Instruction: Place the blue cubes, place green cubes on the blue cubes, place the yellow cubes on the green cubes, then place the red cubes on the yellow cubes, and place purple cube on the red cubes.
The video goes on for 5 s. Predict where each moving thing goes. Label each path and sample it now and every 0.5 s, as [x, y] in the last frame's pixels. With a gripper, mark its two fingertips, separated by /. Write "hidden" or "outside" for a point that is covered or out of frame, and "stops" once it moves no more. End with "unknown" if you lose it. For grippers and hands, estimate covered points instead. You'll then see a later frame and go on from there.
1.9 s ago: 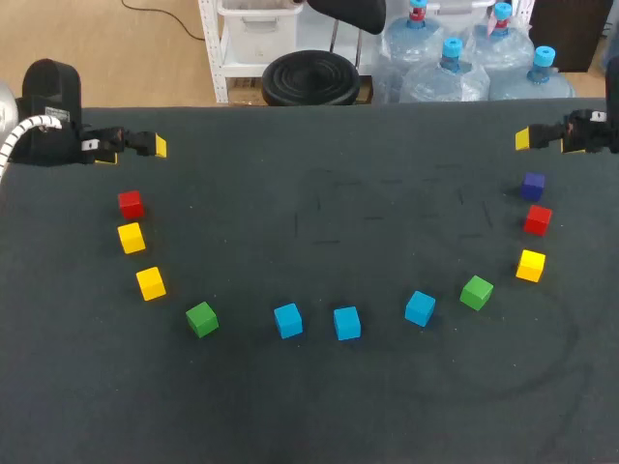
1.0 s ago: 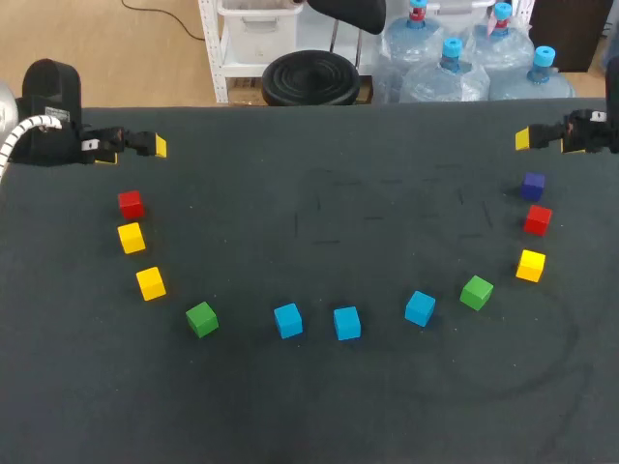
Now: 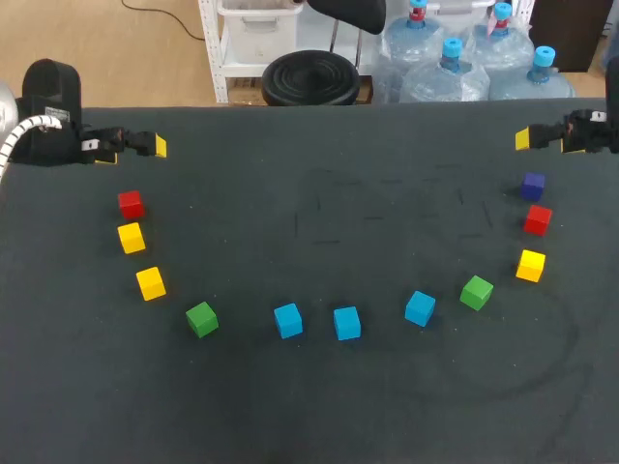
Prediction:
blue cube: [420, 308] [420, 308] [420, 308] [420, 308] [420, 308] [420, 308] [420, 308] [420, 308] [420, 308] [420, 308] [423, 276]
robot's right gripper: [521, 145]/[564, 148] [521, 145]/[564, 148] [521, 145]/[564, 148] [513, 148]/[556, 148] [469, 188]/[505, 164] [431, 264]/[450, 225] [413, 308]/[431, 269] [420, 321]/[438, 279] [422, 330]/[441, 290] [427, 316]/[432, 302] [428, 287]/[431, 271]

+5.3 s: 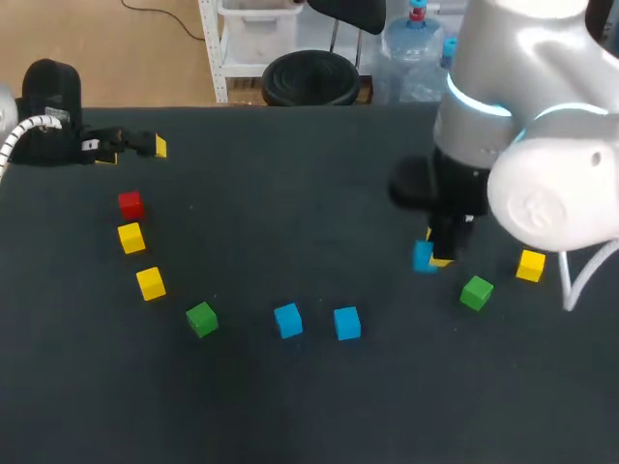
blue cube: [426, 256] [404, 237] [386, 237] [377, 243] [380, 247] [383, 251] [376, 247] stops
robot's right gripper: [437, 263]/[435, 246] [416, 243]/[412, 228] [393, 235]/[392, 222] [383, 254]/[380, 241] [386, 266]/[384, 252] [393, 260]/[391, 246] [384, 249]/[382, 235] [384, 250]/[382, 236] [384, 252]/[381, 232] [381, 249]/[370, 210] [370, 303]/[360, 260]

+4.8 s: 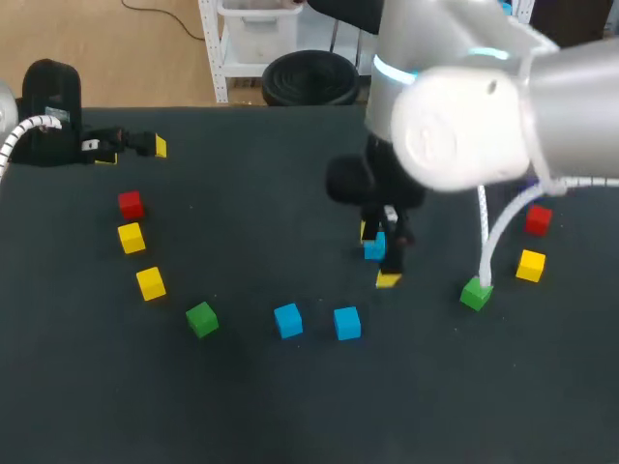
blue cube: [347, 323] [347, 323] [347, 323] [347, 324] [347, 324] [347, 314] [347, 296] [346, 279] [343, 264] [337, 251] [338, 247]
robot's right gripper: [383, 284]/[369, 244] [359, 311]/[348, 266] [364, 324]/[350, 279] [361, 337]/[350, 293] [358, 329]/[352, 309] [357, 326]/[353, 312] [355, 284]/[353, 270] [355, 274]/[353, 261] [361, 270]/[359, 257] [344, 255]/[344, 241] [347, 250]/[348, 237]

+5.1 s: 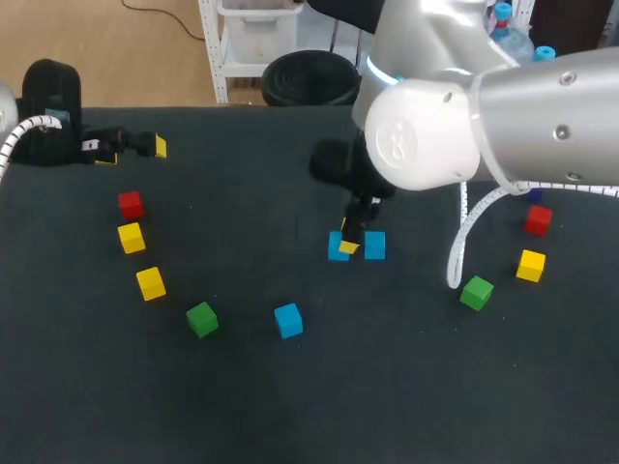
robot's right gripper: [347, 250]/[348, 237] [354, 248]/[355, 235] [355, 249]/[356, 236] [356, 248]/[357, 236] [356, 247]/[356, 234] [356, 248]/[356, 235] [355, 248]/[355, 236] [355, 255]/[354, 231] [356, 262]/[354, 225] [357, 261]/[356, 225] [349, 232]/[348, 193]

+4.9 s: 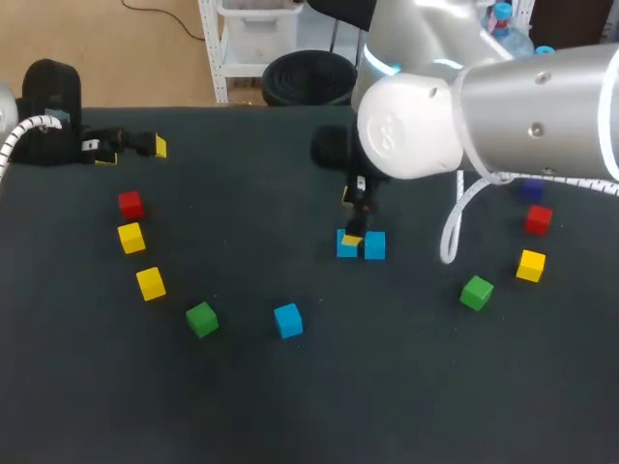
robot's left gripper: [115, 157]/[160, 152] [115, 157]/[160, 152] [115, 157]/[160, 152] [115, 157]/[160, 152] [115, 157]/[160, 152] [115, 157]/[160, 152] [123, 159]/[169, 161] [167, 197]/[205, 228] [195, 244]/[227, 282] [211, 276]/[242, 315] [240, 283]/[268, 326]
robot's right gripper: [349, 242]/[349, 204] [349, 229]/[347, 185] [396, 204]/[407, 162] [426, 217]/[447, 174] [446, 193]/[475, 150] [455, 185]/[488, 142] stops

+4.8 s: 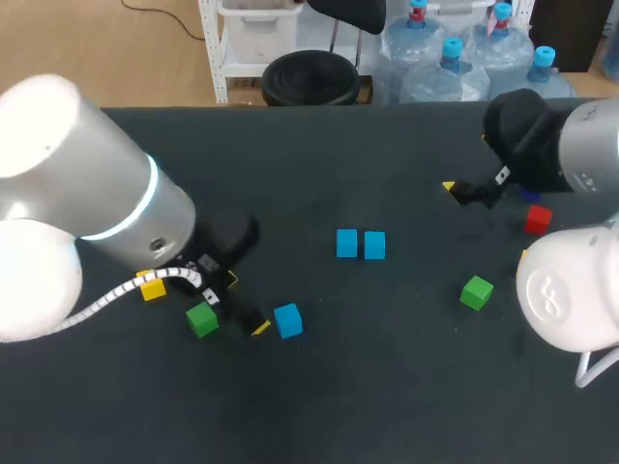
blue cube: [288, 321] [288, 321] [288, 321] [288, 321] [286, 314] [283, 304] [288, 290] [295, 275] [306, 261] [310, 252] [315, 244]
robot's left gripper: [229, 284]/[259, 326] [257, 286]/[276, 336] [264, 286]/[277, 334] [280, 289]/[292, 336] [283, 303]/[290, 331] [280, 296]/[284, 311] [275, 271]/[276, 286] [293, 267]/[292, 281] [306, 253]/[305, 266] [312, 240]/[311, 253] [315, 236]/[314, 248]

